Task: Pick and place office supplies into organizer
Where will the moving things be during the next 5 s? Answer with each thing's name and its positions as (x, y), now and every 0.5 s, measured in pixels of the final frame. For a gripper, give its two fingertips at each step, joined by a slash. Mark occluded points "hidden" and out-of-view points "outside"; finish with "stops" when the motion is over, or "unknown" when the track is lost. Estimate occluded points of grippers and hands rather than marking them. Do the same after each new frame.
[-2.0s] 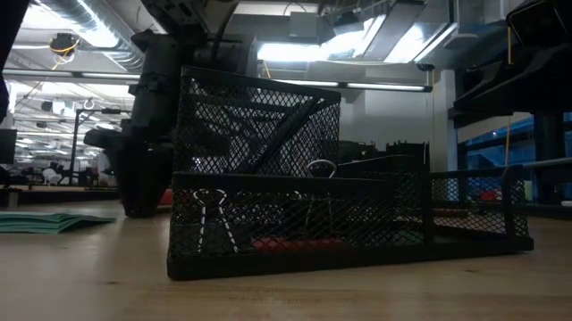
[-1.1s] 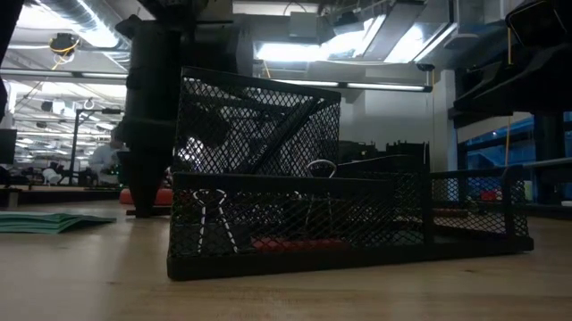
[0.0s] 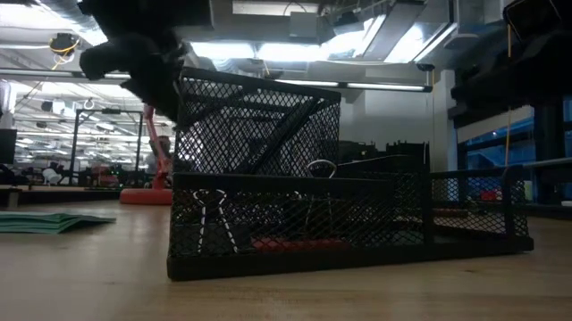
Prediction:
black pen: (207, 111) (248, 53) (261, 24) (255, 15) (249, 47) (260, 95) (268, 124) (273, 144) stops
robot's left gripper: (190, 125)/(188, 128) (234, 63)/(230, 69) (256, 12)/(251, 21) outside outside (308, 39)/(302, 47) (311, 70)/(303, 80) (324, 29)/(309, 52) outside (248, 14)/(249, 13) (243, 80)/(245, 79)
robot's right gripper: (471, 90)/(453, 95) (435, 62)/(428, 82) (425, 70)/(420, 88) (421, 77)/(416, 94) (416, 80)/(414, 96) (417, 82)/(414, 97) (417, 84)/(414, 99) (418, 84)/(414, 99) (416, 86)/(413, 100) (409, 105)/(407, 115) (409, 145)/(410, 152)

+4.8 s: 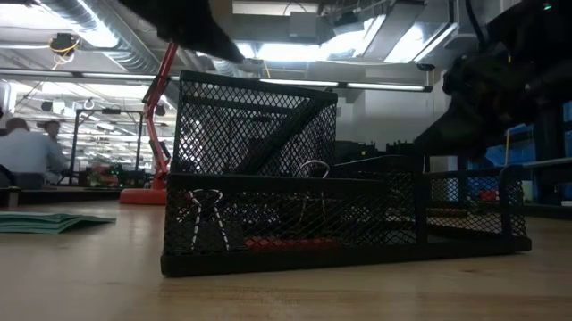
robot's left gripper: (242, 60)/(244, 60) (243, 94)/(244, 92) (220, 100)/(221, 97) (220, 98)/(221, 95) (219, 99)/(221, 95) stops
robot's right gripper: (413, 146)/(414, 153) (415, 145)/(416, 150) (448, 160)/(448, 162) (444, 162)/(445, 164) (439, 165)/(442, 167) (441, 166)/(444, 168) (415, 135)/(417, 139) (433, 175)/(427, 172) (443, 197)/(431, 192) (441, 208)/(430, 204) (450, 226)/(440, 223)

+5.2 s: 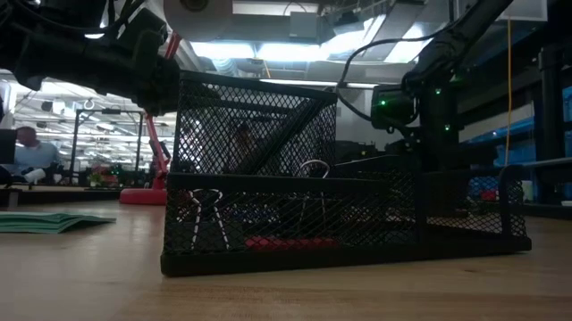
red and black scissors: (433, 212) (433, 212) (433, 212) (429, 212) (424, 212) (423, 212) (420, 201) (399, 150) (368, 100) (346, 67) (333, 61)
robot's left gripper: (218, 103)/(220, 100) (218, 103)/(220, 100) (218, 103)/(220, 100) (218, 103)/(220, 100) (218, 103)/(220, 100) (218, 103)/(220, 100) (218, 103)/(220, 100) (218, 103)/(220, 100) (221, 103)/(223, 93) (255, 22)/(252, 1) (258, 38)/(257, 16)
robot's right gripper: (449, 226)/(439, 223) (446, 226)/(441, 223) (446, 226)/(441, 223) (440, 218)/(436, 216) (427, 214)/(423, 212) (428, 213)/(424, 210) (425, 207)/(420, 204) (406, 151)/(403, 147) (382, 104)/(378, 96) (359, 73)/(356, 65) (356, 63)/(353, 55)

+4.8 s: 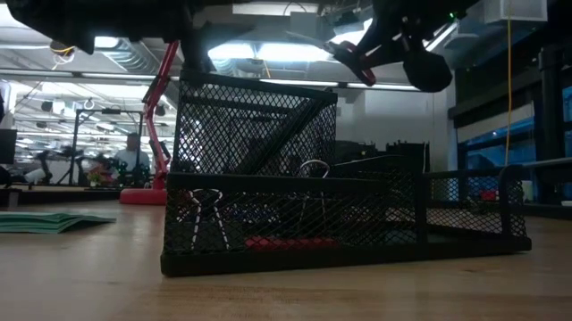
red and black scissors: (338, 54) (326, 73) (313, 76) (309, 77) (308, 77) (310, 78) (313, 70) (309, 29) (284, 4) (274, 12) (279, 32)
robot's left gripper: (257, 25)/(254, 1) (265, 59)/(269, 39) (280, 70)/(288, 54) (308, 78)/(318, 67) (316, 90)/(327, 81) (321, 85)/(323, 84) (322, 84)/(324, 82) (316, 59)/(318, 57) outside outside (310, 22)/(311, 16)
robot's right gripper: (356, 67)/(353, 58) (350, 80)/(346, 71) (340, 84)/(336, 74) (339, 83)/(336, 73) (339, 82)/(335, 72) (340, 83)/(336, 70) (340, 82)/(335, 62) (372, 56)/(372, 33) (407, 66)/(409, 56) (414, 101)/(418, 90) (411, 100)/(415, 91)

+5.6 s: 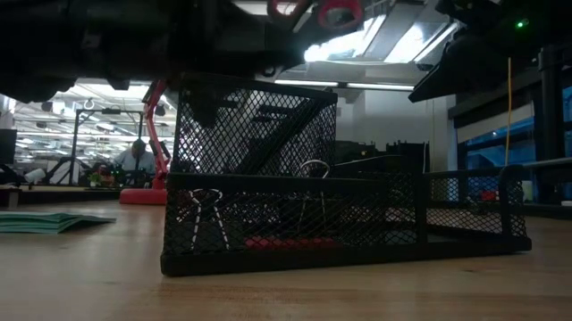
red and black scissors: (286, 55) (287, 64) (289, 66) (289, 67) (289, 67) (286, 85) (282, 107) (283, 111) (289, 117) stops
robot's left gripper: (305, 52)/(306, 47) (305, 66)/(307, 60) (305, 75)/(306, 71) (304, 83)/(306, 78) (304, 85)/(306, 79) (303, 87)/(306, 79) (303, 72)/(306, 62) (303, 46)/(307, 26) (275, 37)/(280, 18) (239, 131)/(245, 127) (220, 156)/(227, 154)

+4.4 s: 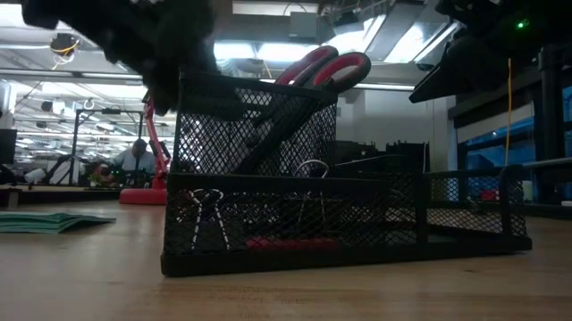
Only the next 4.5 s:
robot's left gripper: (241, 117)/(247, 111) (223, 151)/(230, 149) (225, 188)/(232, 188) (220, 214)/(228, 214) (219, 222)/(226, 224) (218, 225)/(225, 230) (215, 228)/(223, 232) (217, 231)/(221, 233) (220, 232)/(220, 232) (226, 216)/(226, 217)

